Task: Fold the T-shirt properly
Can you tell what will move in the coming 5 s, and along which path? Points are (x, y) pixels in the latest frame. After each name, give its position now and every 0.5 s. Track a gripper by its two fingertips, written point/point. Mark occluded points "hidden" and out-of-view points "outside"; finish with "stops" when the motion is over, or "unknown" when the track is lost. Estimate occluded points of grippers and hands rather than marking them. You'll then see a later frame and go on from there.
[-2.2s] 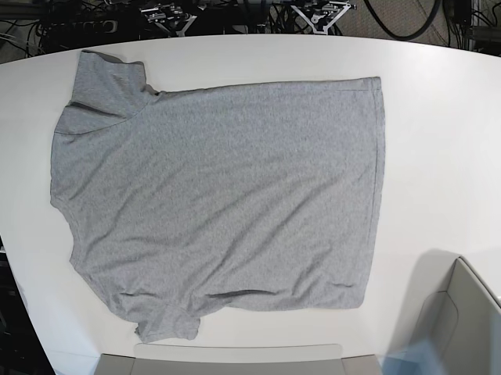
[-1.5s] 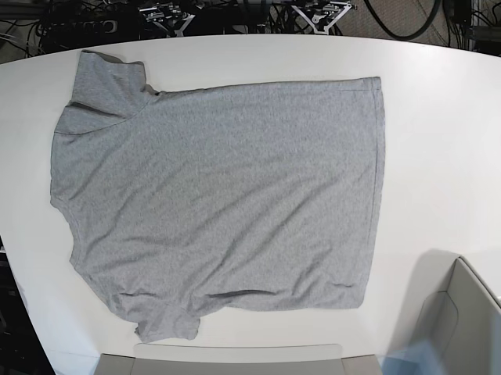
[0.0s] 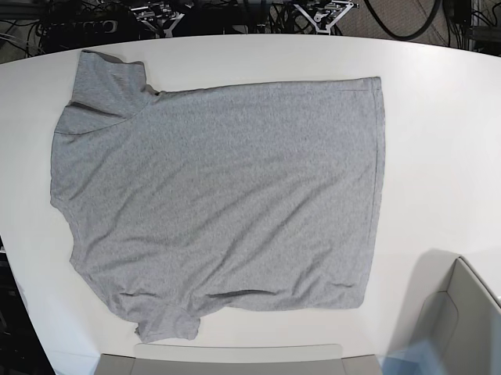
robot's left gripper: (307, 4)/(306, 4) (307, 3)/(307, 3) outside outside (351, 15)/(343, 14) (351, 15)/(342, 14) (351, 15)/(342, 14) (351, 15)/(342, 15) (366, 63)/(351, 64) (383, 70)/(376, 76) (369, 83)/(361, 89)
robot's right gripper: (169, 14)/(169, 14) (165, 12)/(164, 12) outside outside (114, 30)/(101, 31) (56, 58)/(47, 54) (79, 78)/(71, 73) (121, 72)/(113, 68) (108, 77)/(99, 74) (102, 77)/(93, 73) (101, 78)/(92, 74)

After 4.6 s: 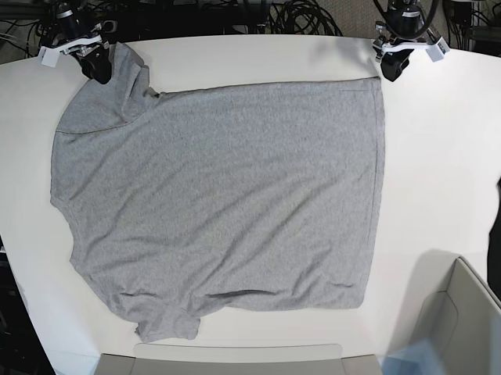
grey T-shirt: (215, 196) (213, 193) (210, 189) (207, 183) (208, 180) (208, 198) (210, 214) (212, 220) (214, 224) (214, 227) (214, 228)
robot's left gripper: (386, 65)/(379, 72) (364, 87)/(357, 93) (347, 87)/(346, 88) (356, 69)/(355, 70) (350, 81)/(348, 82) (355, 103)/(354, 103) (355, 143)/(354, 144) (363, 161)/(362, 162) (368, 177)/(367, 178) (369, 190)/(368, 191) (370, 200)/(369, 201)
robot's right gripper: (101, 77)/(93, 73) (101, 79)/(92, 75) (93, 80)/(92, 80) (65, 69)/(65, 69) (63, 84)/(63, 84) (43, 126)/(42, 126) (41, 165)/(40, 165) (56, 187)/(55, 187) (66, 210)/(65, 210) (76, 224)/(75, 224) (73, 231)/(73, 231)

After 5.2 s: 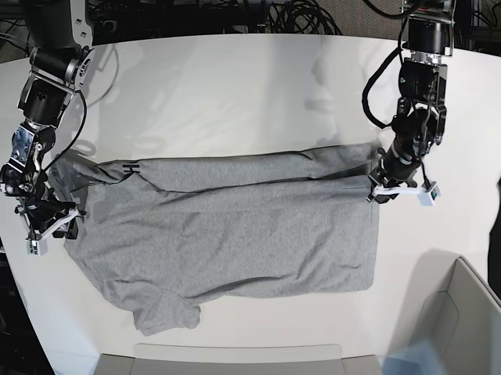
grey T-shirt: (214, 229) (214, 229) (214, 229) (214, 223) (213, 215) (213, 206) (232, 167) (243, 142) (240, 138) stops
robot's left gripper: (371, 195)/(367, 199) (370, 173)/(361, 179) (371, 150)/(361, 155) (348, 156)/(342, 159) (346, 151)/(345, 152) (353, 127)/(352, 127) (378, 83)/(377, 84) (407, 57)/(405, 57) (406, 74)/(396, 75) (411, 107)/(400, 110) (389, 135)/(379, 139)
robot's right gripper: (72, 235)/(60, 233) (54, 220)/(37, 218) (62, 196)/(46, 194) (73, 192)/(57, 191) (67, 176)/(56, 175) (55, 154)/(53, 154) (79, 104)/(77, 105) (74, 85)/(72, 85) (62, 99)/(50, 99) (66, 171)/(49, 173) (111, 219)/(97, 224)

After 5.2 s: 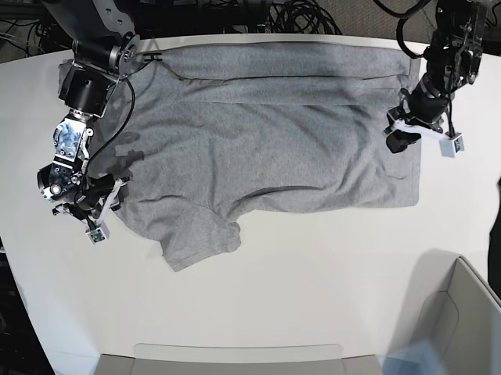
robot's left gripper: (390, 136)/(380, 140) (398, 139)/(388, 144) (389, 149)/(379, 153) (388, 149)/(378, 153) (388, 149)/(379, 153) (385, 149)/(375, 153) (398, 198)/(387, 200) (412, 196)/(398, 193) (394, 194)/(381, 192) (375, 192)/(374, 192) (393, 189)/(392, 189)
robot's right gripper: (113, 204)/(99, 209) (85, 163)/(71, 169) (90, 238)/(71, 244) (152, 248)/(135, 253) (144, 250)/(126, 253) (163, 237)/(146, 241) (168, 229)/(152, 235) (164, 228)/(148, 234) (163, 228)/(147, 235) (162, 228)/(149, 234) (158, 256)/(157, 257)

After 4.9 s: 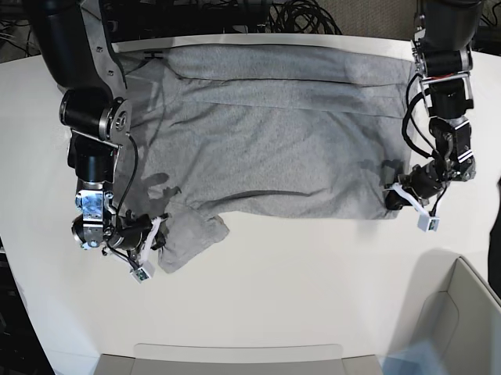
grey T-shirt: (237, 138) (233, 146) (232, 145) (231, 136) (230, 128) (232, 121) (233, 114) (235, 113) stops
robot's left gripper: (387, 194)/(386, 194) (393, 180)/(392, 179) (394, 177)/(393, 177) (395, 164)/(395, 164) (392, 143)/(392, 143) (394, 123)/(393, 123) (386, 100)/(386, 99) (380, 82)/(379, 81) (383, 73)/(376, 69) stops
robot's right gripper: (157, 243)/(156, 244) (153, 251)/(151, 252) (137, 242)/(135, 243) (121, 231)/(119, 232) (121, 202)/(120, 203) (89, 190)/(87, 191) (92, 168)/(91, 169) (93, 167)/(91, 168) (94, 153)/(93, 154) (95, 135)/(94, 135) (96, 115)/(94, 116)

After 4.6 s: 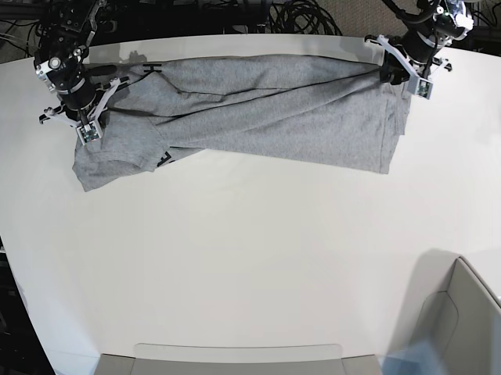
grey T-shirt: (236, 110) (236, 109) (236, 109) (236, 109) (236, 109) (237, 109) (239, 118) (245, 127) (250, 127) stops
robot's left gripper: (383, 72)/(376, 69) (384, 75)/(376, 72) (388, 83)/(380, 80) (388, 95)/(380, 92) (363, 126)/(362, 126) (371, 119)/(371, 119) (386, 121)/(385, 121) (405, 126)/(405, 126) (431, 155)/(431, 155) (444, 123)/(425, 119) (444, 119)/(427, 119)
robot's right gripper: (95, 128)/(94, 129) (96, 111)/(94, 112) (105, 113)/(88, 119) (58, 120)/(40, 121) (63, 153)/(63, 153) (98, 140)/(97, 140) (103, 152)/(103, 152) (91, 165)/(91, 165) (95, 174)/(95, 174) (97, 169)/(96, 169) (97, 168)/(96, 168)

